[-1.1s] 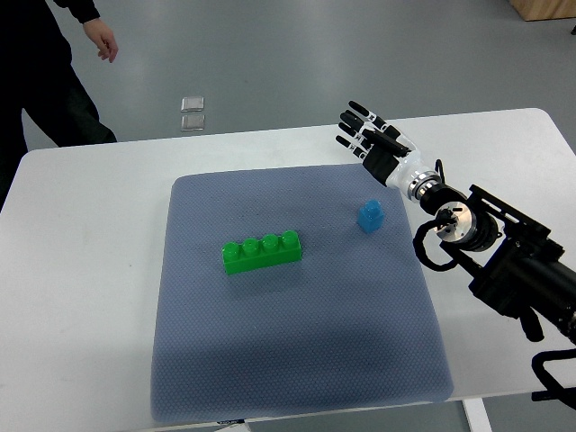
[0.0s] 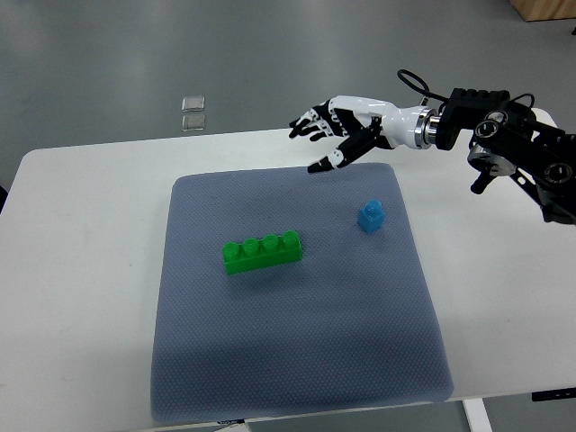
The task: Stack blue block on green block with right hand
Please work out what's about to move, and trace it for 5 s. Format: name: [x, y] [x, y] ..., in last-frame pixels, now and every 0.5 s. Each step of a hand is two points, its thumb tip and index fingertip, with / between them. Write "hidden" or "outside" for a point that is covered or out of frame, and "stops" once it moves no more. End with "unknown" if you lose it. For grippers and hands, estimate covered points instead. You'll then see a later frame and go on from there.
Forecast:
small blue block: [371, 216] [371, 216] [369, 216] [370, 216] [370, 217] [360, 211] [343, 202] [313, 208] [283, 215] [269, 220] [270, 227]
right robot hand: [309, 169]/[291, 136] [361, 217]/[331, 193] [370, 227]/[344, 201] [370, 231]/[346, 208] [370, 226]/[349, 210] [361, 216]/[343, 204] [345, 205]/[329, 195] [315, 212]/[298, 203] [285, 219]/[267, 211] [270, 224]/[252, 217] [269, 231]/[252, 223]

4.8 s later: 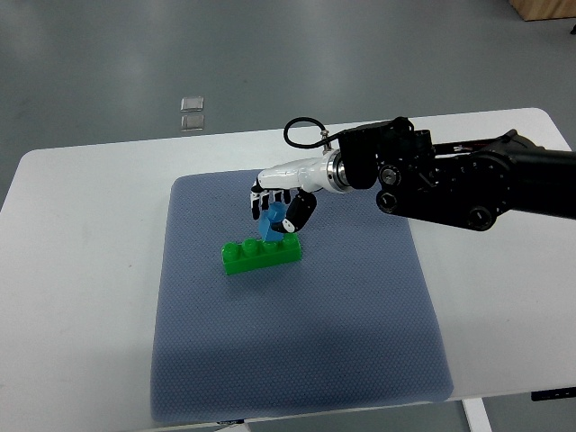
small blue block: [273, 222] [266, 233] [268, 238] [272, 234] [277, 230] [276, 229] [275, 232] stops
right robot hand: [272, 226]/[256, 219] [264, 238]/[247, 229] [265, 244]/[249, 236] [270, 241]/[255, 232] [276, 239]/[261, 229] [275, 239]/[260, 228] [273, 245]/[258, 233] [273, 245]/[258, 233] [274, 247]/[259, 234] [281, 251]/[258, 227] [278, 231]/[252, 196]

